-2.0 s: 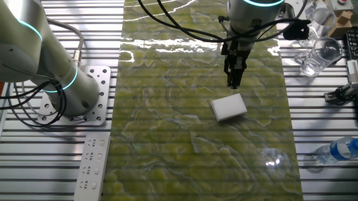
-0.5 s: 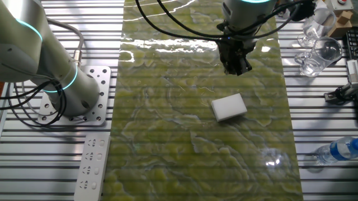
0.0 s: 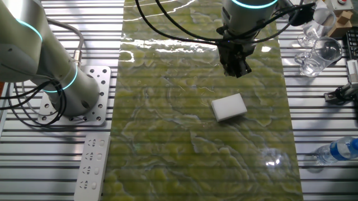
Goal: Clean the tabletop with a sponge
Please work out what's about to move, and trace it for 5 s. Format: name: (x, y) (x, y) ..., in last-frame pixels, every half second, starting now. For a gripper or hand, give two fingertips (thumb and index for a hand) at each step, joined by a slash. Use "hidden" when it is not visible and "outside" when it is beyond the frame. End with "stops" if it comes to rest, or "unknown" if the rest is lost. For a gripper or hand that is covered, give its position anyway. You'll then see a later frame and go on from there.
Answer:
clear glass mug: (316, 27) (316, 27) (316, 27) (316, 27) (316, 27) (317, 24) (320, 18) (322, 11) hidden hidden hidden
gripper: (228, 74)/(228, 74) (227, 78)/(227, 78) (227, 81)/(227, 82) (225, 78)/(229, 83) (227, 81)/(227, 82) (227, 83)/(227, 83) (226, 83)/(226, 83) (228, 84)/(228, 84) (232, 89)/(232, 89) (231, 91)/(231, 91) (229, 95)/(231, 97)

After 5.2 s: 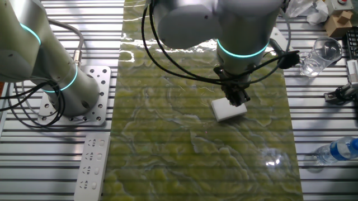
clear stemmed glass: hidden hidden hidden hidden hidden hidden (317, 26) (316, 23) (315, 20) stops
gripper: (229, 97)/(232, 102) (230, 97)/(233, 102) (230, 97)/(232, 101) (231, 99)/(231, 99) (231, 98)/(231, 100) (230, 98)/(236, 108) (228, 95)/(243, 117) (227, 97)/(242, 119) (227, 102)/(237, 116) stops

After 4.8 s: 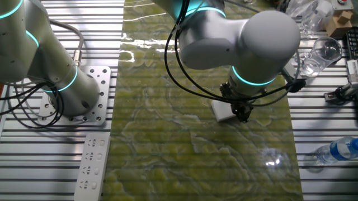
white sponge: (229, 107) (229, 107) (227, 107) (227, 107) (227, 107) (226, 106) (225, 103) (224, 99) (222, 96) (221, 93) (220, 90)
clear glass mug: (319, 57) (321, 57) (326, 58) (343, 37) hidden hidden hidden hidden hidden hidden hidden
human hand: outside outside (312, 48)/(303, 51) (336, 29)/(328, 34) outside outside outside outside outside outside outside
gripper: (226, 98)/(238, 118) (224, 97)/(235, 117) (224, 99)/(233, 115) (224, 102)/(231, 113) (226, 105)/(229, 110) (227, 107)/(227, 108) (225, 104)/(226, 105) (223, 100)/(224, 101) (222, 96)/(222, 98) (221, 94)/(222, 95) (221, 88)/(222, 90)

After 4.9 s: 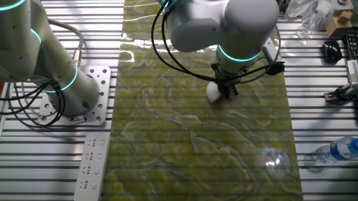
white sponge: (220, 89) (220, 90) (219, 92) (218, 97) (216, 103) (215, 108) (213, 113) (210, 112) (209, 111) (208, 110) (207, 108)
human hand: outside outside (317, 55)/(315, 34) outside outside outside (310, 40)/(302, 46) (309, 42)/(299, 52) outside outside outside
gripper: (221, 91)/(222, 92) (221, 86)/(221, 87) (221, 88)/(222, 90) (219, 96)/(220, 97) (217, 104)/(218, 105) (214, 112)/(215, 114) (213, 114)/(214, 116) (211, 112)/(212, 113) (209, 111)/(210, 112) stops

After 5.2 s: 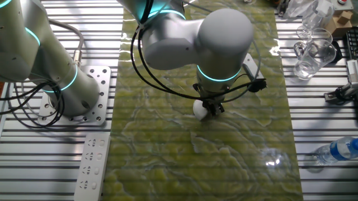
white sponge: (207, 107) (206, 106) (206, 101) (207, 95) (208, 89) (208, 84) (206, 83) (205, 81) (203, 79) (200, 78) (199, 78)
gripper: (208, 107)/(209, 109) (207, 105)/(208, 106) (207, 102)/(207, 104) (208, 97)/(208, 98) (208, 89)/(209, 91) (209, 86)/(210, 87) (209, 83)/(209, 84) (209, 82)/(209, 83) (204, 81)/(204, 82) (200, 79)/(201, 81) (200, 80)/(201, 81)

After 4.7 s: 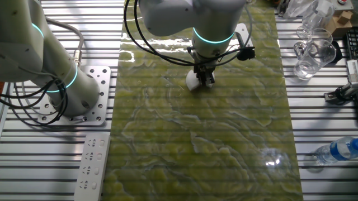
white sponge: (200, 78) (199, 78) (197, 80) (196, 81) (196, 82) (197, 83) (198, 84) (201, 85) (208, 87) (216, 91) (223, 94)
gripper: (201, 79)/(201, 81) (199, 79)/(200, 81) (198, 81)/(198, 83) (197, 82)/(198, 84) (197, 82)/(197, 84) (198, 84)/(199, 85) (199, 85)/(199, 86) (202, 86)/(203, 88) (209, 88)/(209, 90) (217, 91)/(218, 93) (223, 94)/(224, 96)

